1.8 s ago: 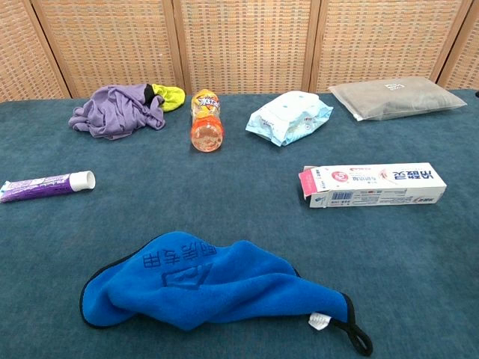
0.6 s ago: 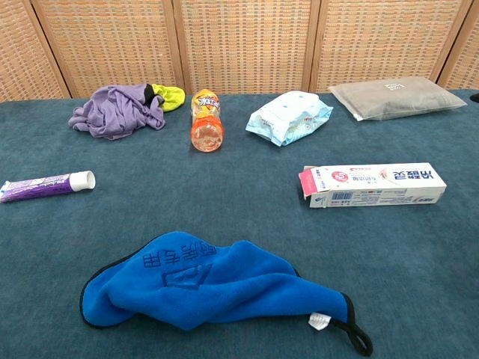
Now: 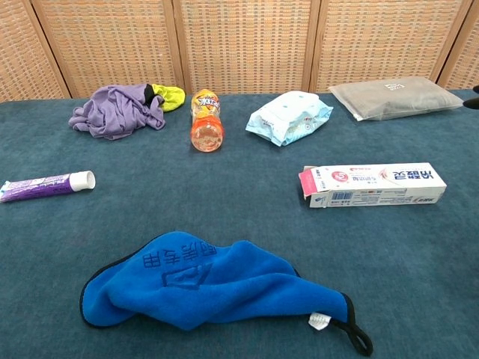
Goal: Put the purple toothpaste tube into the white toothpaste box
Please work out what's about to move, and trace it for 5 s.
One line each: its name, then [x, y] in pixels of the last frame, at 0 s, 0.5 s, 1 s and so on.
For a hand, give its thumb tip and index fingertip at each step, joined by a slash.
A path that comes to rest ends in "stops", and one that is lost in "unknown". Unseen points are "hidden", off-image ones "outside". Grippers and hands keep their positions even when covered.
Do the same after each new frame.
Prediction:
purple toothpaste tube: [46, 186] [46, 186] [46, 186] [46, 186] [46, 186] [47, 187] [49, 182] [46, 166] [39, 140] [38, 111] [40, 103]
left robot hand: outside outside [0, 177]/[11, 144] [13, 186]/[25, 156] [25, 196]/[35, 168] [32, 201]/[38, 175] [40, 196]/[40, 174] [38, 178]/[34, 157] [30, 153]/[24, 132] [27, 125]/[20, 100] [26, 117]/[19, 92]
right robot hand: [478, 212]/[464, 104] [478, 214]/[460, 106] [478, 211]/[461, 103] [478, 211]/[461, 102] [478, 210]/[461, 102] [478, 208]/[462, 98] [478, 204]/[467, 92] [478, 209]/[462, 95] [470, 214]/[442, 100] [419, 198]/[383, 90] [363, 191]/[328, 113]

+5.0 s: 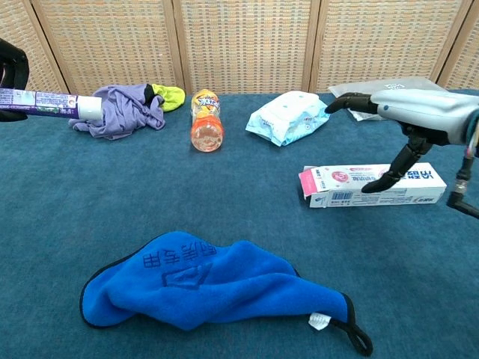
purple toothpaste tube: [40, 103] [38, 105] [37, 109] [38, 113] [43, 110] [52, 104] [74, 97] [79, 100] [73, 115] [91, 119] [105, 118]
white toothpaste box: [374, 185] [374, 185] [374, 185] [376, 186] [367, 178] [343, 163] [295, 146] [263, 149] [256, 147] [255, 148] [251, 151]
left robot hand: [26, 117]/[19, 92] [24, 119]/[17, 94] [23, 122]/[16, 98] [24, 125]/[17, 101] [29, 123]/[22, 98] [39, 117]/[33, 91] [62, 112]/[56, 82] [66, 115]/[62, 84] [61, 129]/[59, 99] [81, 133]/[80, 103] [94, 131]/[93, 101]
right robot hand: [363, 190]/[327, 111] [366, 201]/[337, 140] [365, 207]/[342, 157] [361, 203]/[349, 163] [348, 191]/[346, 156] [326, 175]/[326, 137] [278, 162]/[279, 117] [245, 162]/[251, 118] [238, 160]/[244, 117] [236, 162]/[243, 119] [232, 167]/[239, 124]

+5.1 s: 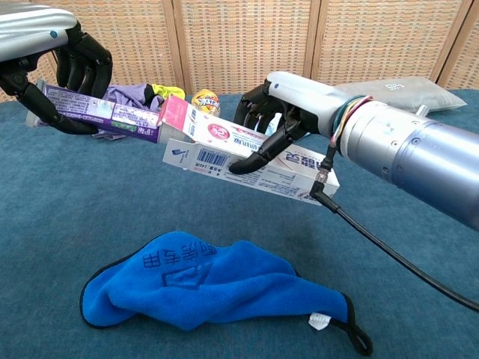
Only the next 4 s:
purple toothpaste tube: [108, 117] [130, 126] [153, 132] [183, 131] hidden hidden hidden hidden hidden
white toothpaste box: [250, 152] [245, 151] [239, 152] [235, 149] [259, 139] [311, 116] [408, 139] [450, 190] [446, 221]
left robot hand: [97, 130]/[96, 100] [117, 138]/[116, 108] [135, 144]/[149, 101] [145, 142]/[183, 79] [134, 121]/[175, 34] [36, 98]/[61, 5] outside outside outside
right robot hand: [231, 169]/[237, 126] [226, 168]/[234, 124] [219, 169]/[227, 125] [214, 165]/[223, 121] [241, 148]/[250, 108] [294, 123]/[304, 81] [387, 152]/[394, 107] [433, 206]/[432, 157] [436, 236]/[418, 165]

